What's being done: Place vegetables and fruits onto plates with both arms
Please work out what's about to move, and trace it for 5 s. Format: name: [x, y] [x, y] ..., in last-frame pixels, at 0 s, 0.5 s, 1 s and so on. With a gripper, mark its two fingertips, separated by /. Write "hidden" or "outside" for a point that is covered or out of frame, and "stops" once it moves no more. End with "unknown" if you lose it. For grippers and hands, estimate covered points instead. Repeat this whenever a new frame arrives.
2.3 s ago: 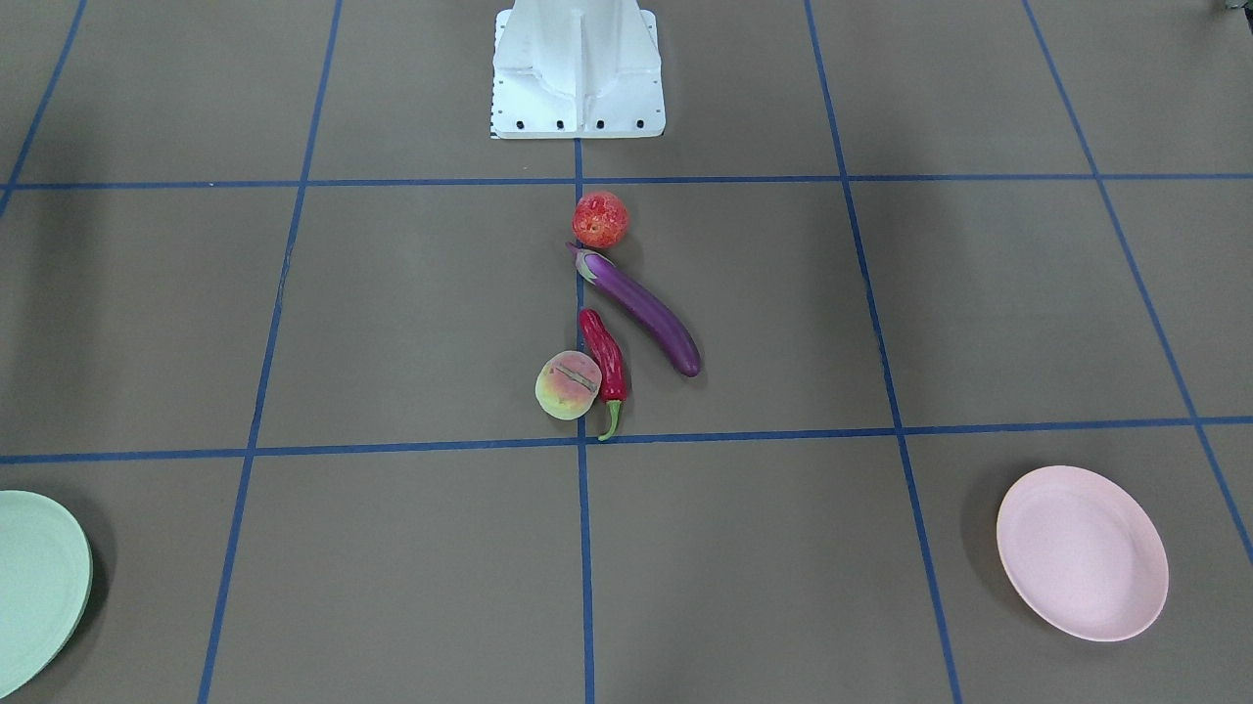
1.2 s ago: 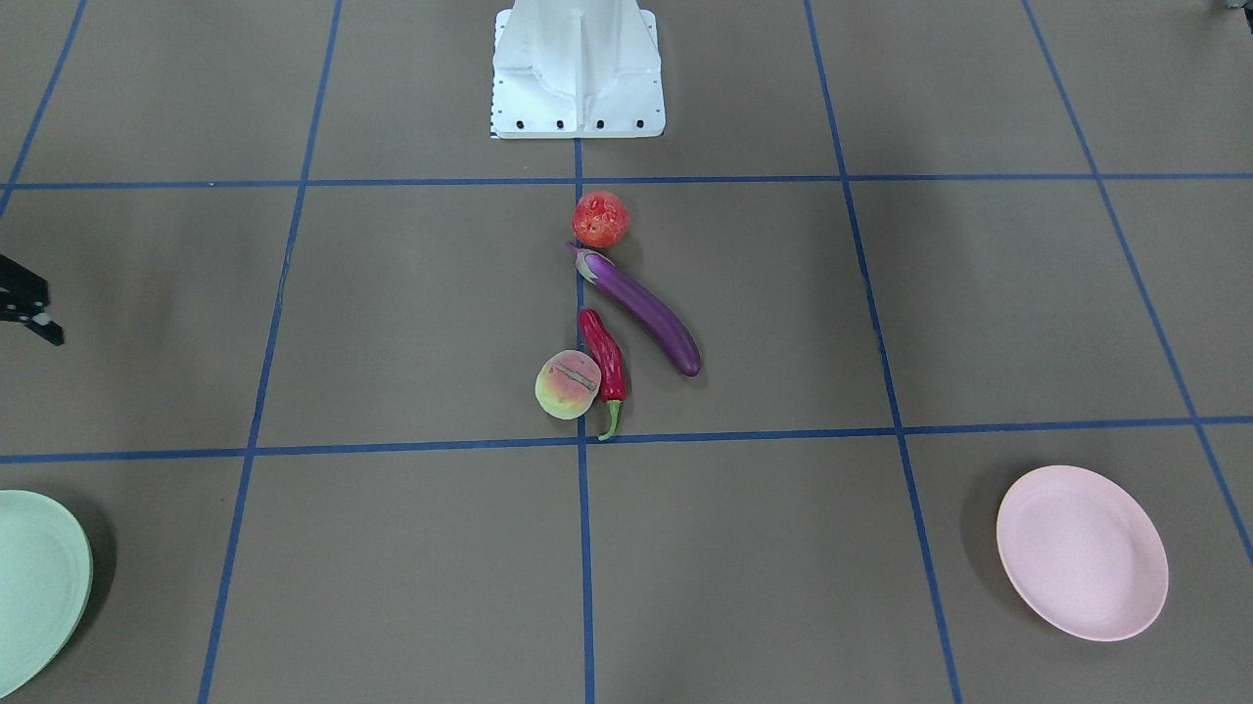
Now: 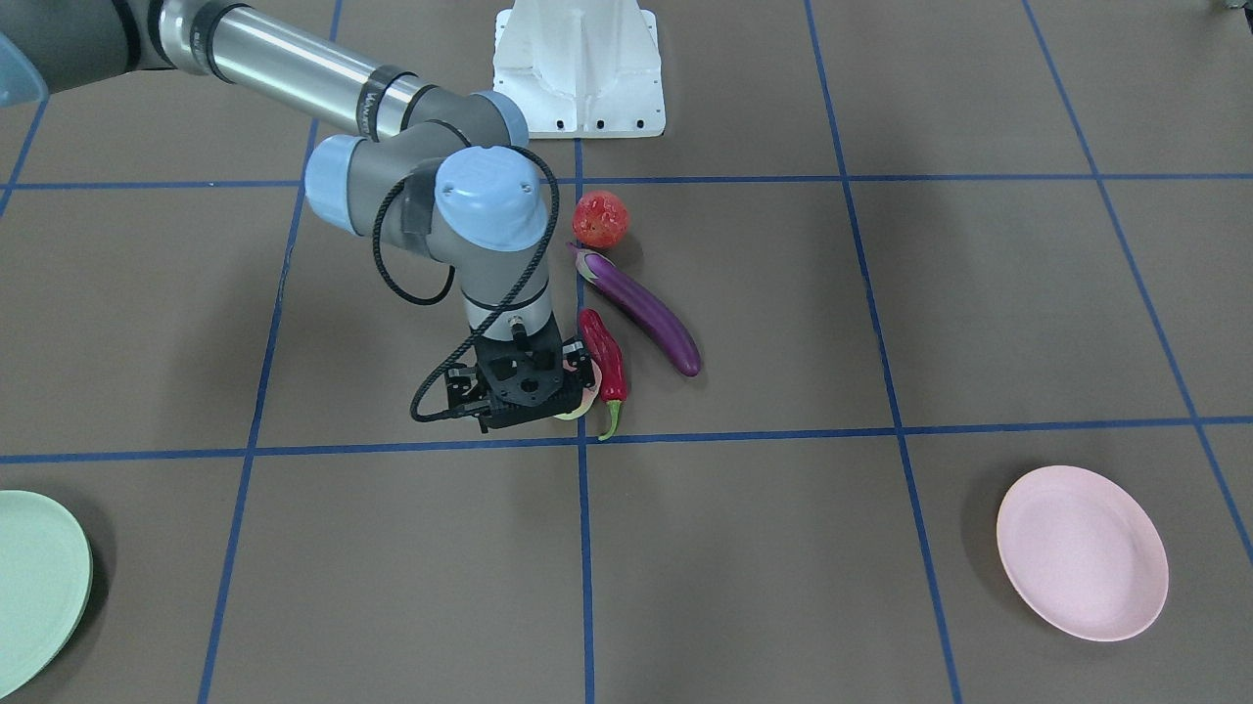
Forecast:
yellow-pink peach: [568, 385] [567, 385] [566, 385] [560, 380] [428, 421] [172, 512] hidden hidden hidden hidden hidden
robot's right gripper: [562, 409]/[487, 428] [599, 398]/[529, 411] [609, 395]/[541, 407] [598, 391]/[536, 402] [550, 393]/[489, 405] [279, 496]/[202, 528] outside outside [90, 531]/outside [402, 287]/[313, 303] [564, 206]/[494, 213]

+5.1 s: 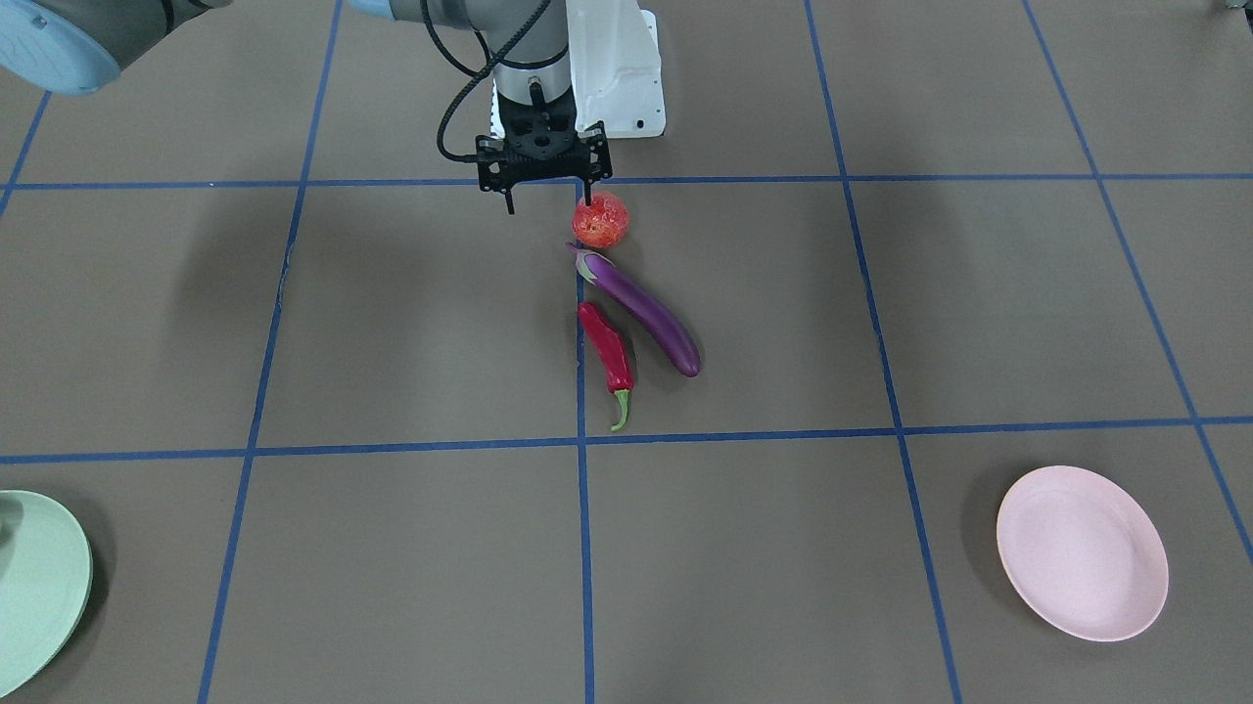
red pomegranate: [601, 219] [601, 219] [601, 219] hidden hidden [239, 473] [176, 521] [92, 585] [7, 649] [14, 628] [26, 602]
robot's left gripper: outside outside outside outside outside outside outside outside outside outside outside/[1232, 311]
robot's right gripper: [581, 204]/[512, 213] [625, 220]/[560, 230] [626, 228]/[564, 235] [623, 236]/[574, 240] [569, 271]/[512, 278] [349, 435]/[275, 450] [110, 594]/[28, 613] [18, 613]/outside outside outside outside

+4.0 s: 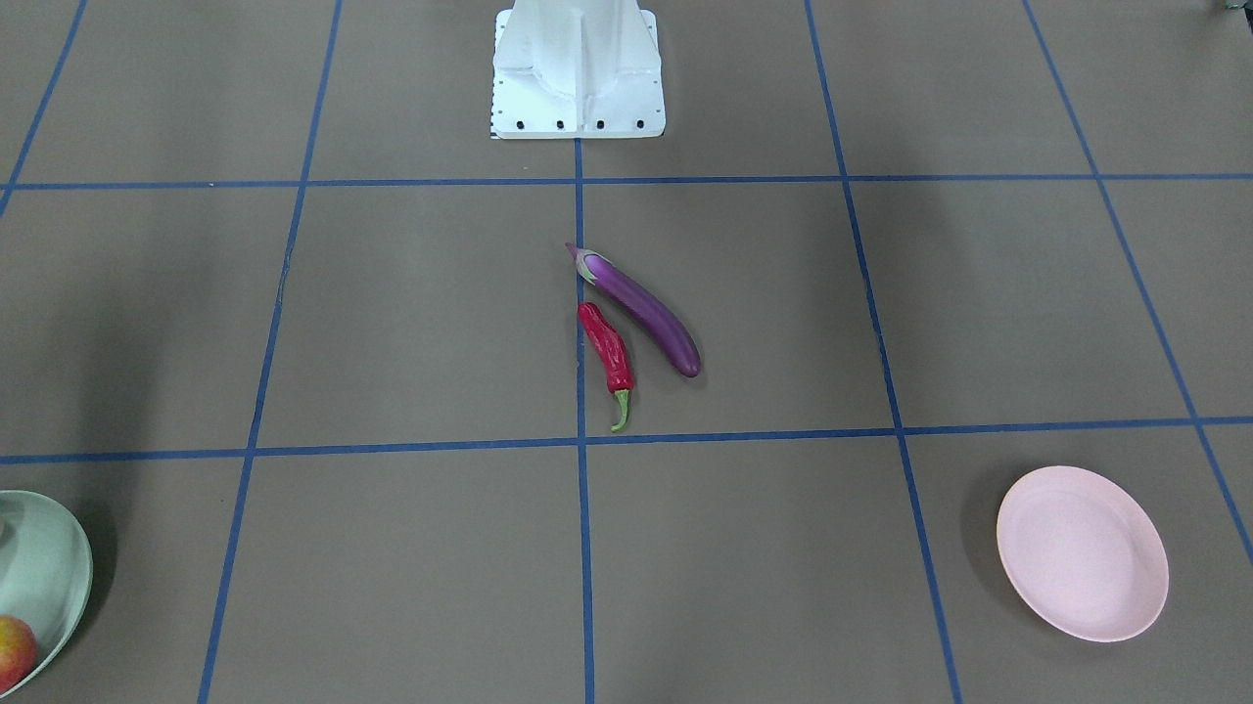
red pomegranate: [2, 653] [14, 627] [27, 600] [39, 573] stops
red chili pepper: [607, 358] [607, 358] [607, 358] [607, 358] [607, 358] [607, 358] [608, 359] [648, 390] [743, 449] [951, 547] [1074, 551]
robot's left gripper: outside outside outside/[1222, 314] [1014, 363]/[940, 338] [767, 345]/[693, 340] [644, 356]/[576, 371] [630, 364]/[589, 375] [639, 380]/[617, 384] [736, 458]/[709, 456] [976, 567]/[946, 553] [1105, 569]/[1074, 553]

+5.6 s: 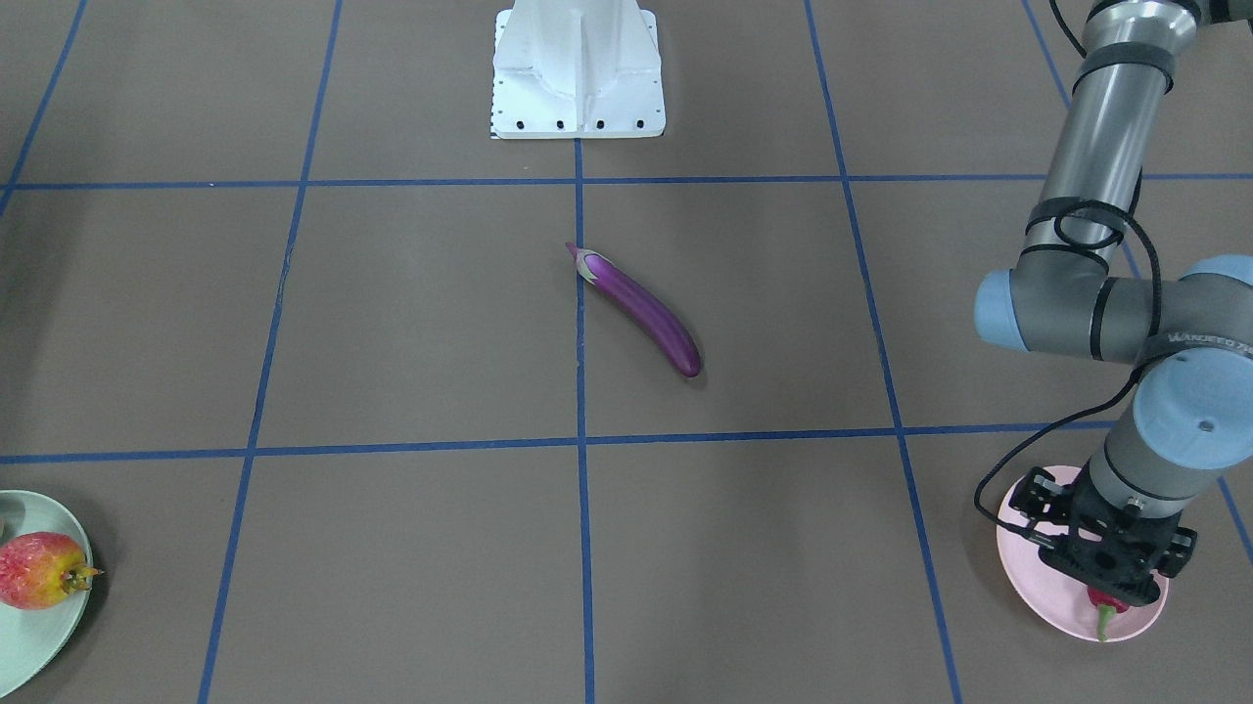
purple eggplant: [640, 309] [640, 309] [640, 309] [646, 303] [653, 296] [660, 289] [749, 329] [974, 442] [1032, 493] [1088, 544] [1094, 548]
robot's left gripper: [1118, 568]/[1032, 528] [1007, 510]/[925, 501] [817, 385]/[754, 403] [713, 312]/[658, 336] [683, 288]/[633, 311] [670, 298]/[646, 309] [767, 350]/[737, 357] [983, 463]/[947, 461] [1104, 551]/[1067, 540] [1115, 564]/[1067, 549] [1168, 555]/[1076, 527]

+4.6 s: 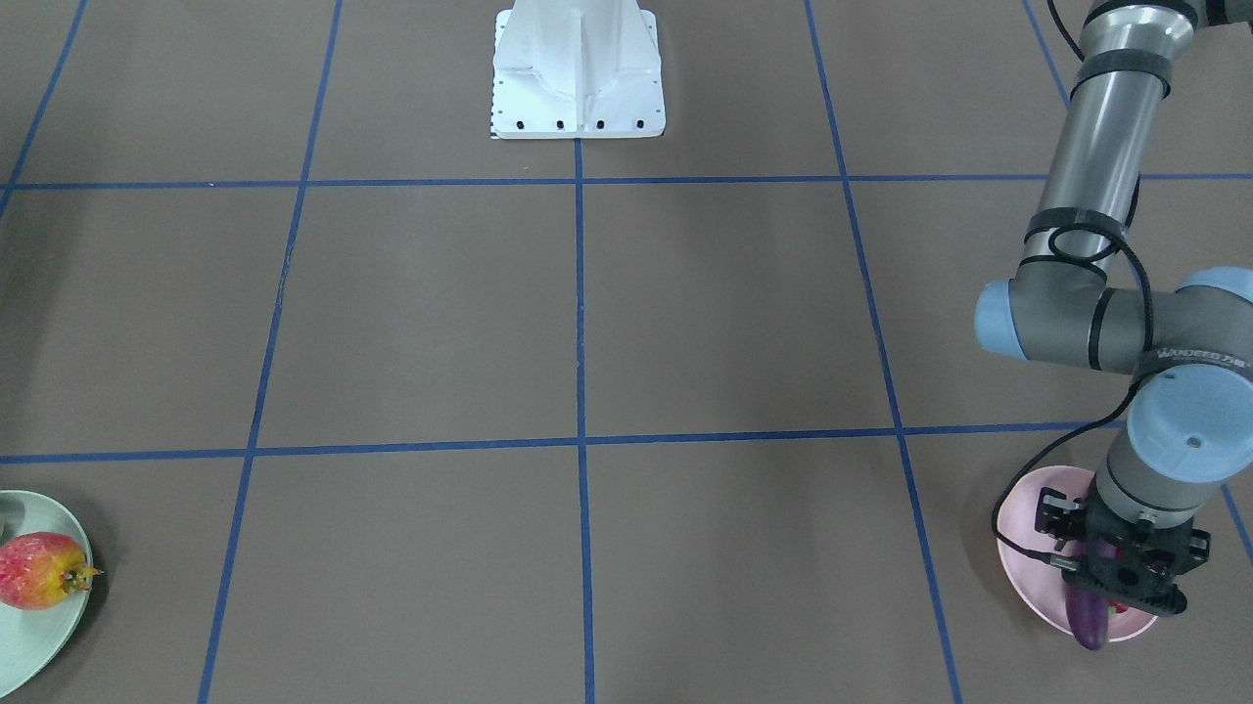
robot's left gripper: [1118, 565]/[1065, 548] [1176, 551]/[1084, 524] outside/[1229, 432] outside outside outside outside outside outside stops

